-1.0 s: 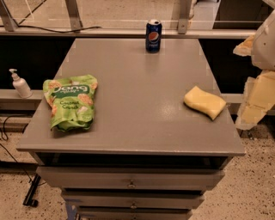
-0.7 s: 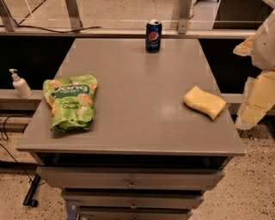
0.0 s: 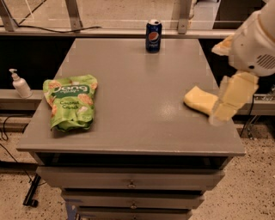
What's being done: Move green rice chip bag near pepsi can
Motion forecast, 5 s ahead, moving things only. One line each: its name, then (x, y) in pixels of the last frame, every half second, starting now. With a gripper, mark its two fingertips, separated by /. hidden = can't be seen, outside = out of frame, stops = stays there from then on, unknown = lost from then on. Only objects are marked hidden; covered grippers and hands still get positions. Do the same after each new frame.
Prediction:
green rice chip bag: (71, 102) (71, 102) (71, 102) (71, 102) (71, 102) (71, 102) (72, 102) (74, 101) (80, 98) (90, 86) (105, 72)
robot gripper: (214, 122)/(213, 51) (170, 118)/(174, 54) (144, 117)/(150, 57) (138, 118)/(148, 59) (115, 119)/(131, 64) (84, 121)/(107, 69) (68, 124)/(94, 78) (66, 124)/(90, 87) (75, 119)/(92, 92) (86, 95)/(95, 80) (102, 78)/(109, 63)

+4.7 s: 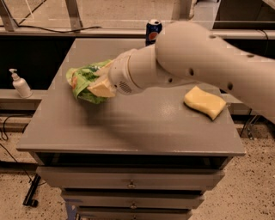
green rice chip bag: (92, 81) (112, 68) (118, 68) (127, 71) (159, 60) (186, 50) (198, 48) (192, 49) (186, 49) (179, 49) (173, 50)
robot gripper: (88, 88)/(96, 73) (109, 74)/(116, 58) (115, 73)/(122, 57) (124, 76)/(132, 60) (157, 64)/(164, 49) (185, 52)/(192, 38) (197, 49)/(204, 36) (192, 49)/(199, 38) (186, 50)/(192, 40) (179, 51)/(185, 41) (172, 53)/(178, 43)

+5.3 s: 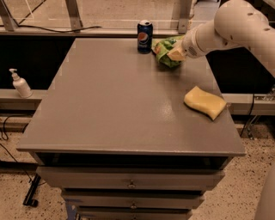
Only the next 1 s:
green rice chip bag: (169, 51) (166, 56) (166, 60)
robot gripper: (168, 55)/(174, 45) (164, 64)/(177, 42) (161, 73)/(184, 37)

